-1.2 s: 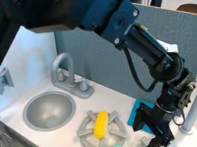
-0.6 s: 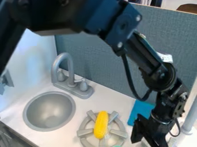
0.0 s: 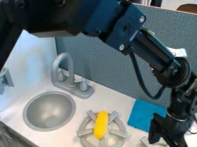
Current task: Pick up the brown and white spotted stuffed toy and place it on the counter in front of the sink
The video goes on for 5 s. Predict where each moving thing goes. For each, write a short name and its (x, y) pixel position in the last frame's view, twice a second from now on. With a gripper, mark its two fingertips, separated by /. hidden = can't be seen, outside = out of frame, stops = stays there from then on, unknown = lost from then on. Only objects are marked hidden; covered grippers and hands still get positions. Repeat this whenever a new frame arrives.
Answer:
brown and white spotted stuffed toy: hidden hidden hidden hidden hidden hidden (94, 145) (68, 141) (57, 135) (55, 132) (63, 139)
black robot gripper: (151, 143)/(172, 146) (154, 146)/(175, 146) (154, 146)/(169, 146) (152, 146)/(168, 146) (151, 146)/(167, 146) (129, 141)/(142, 146) (91, 137)/(101, 146) (63, 130)/(74, 139) (51, 121)/(61, 129) (49, 119)/(59, 126) (63, 124)/(73, 133)

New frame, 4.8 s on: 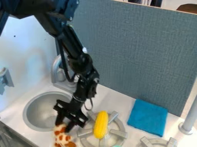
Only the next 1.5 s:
black robot gripper: (58, 125)/(67, 132) (71, 124)/(83, 134) (84, 123)/(99, 136) (95, 122)/(112, 138)

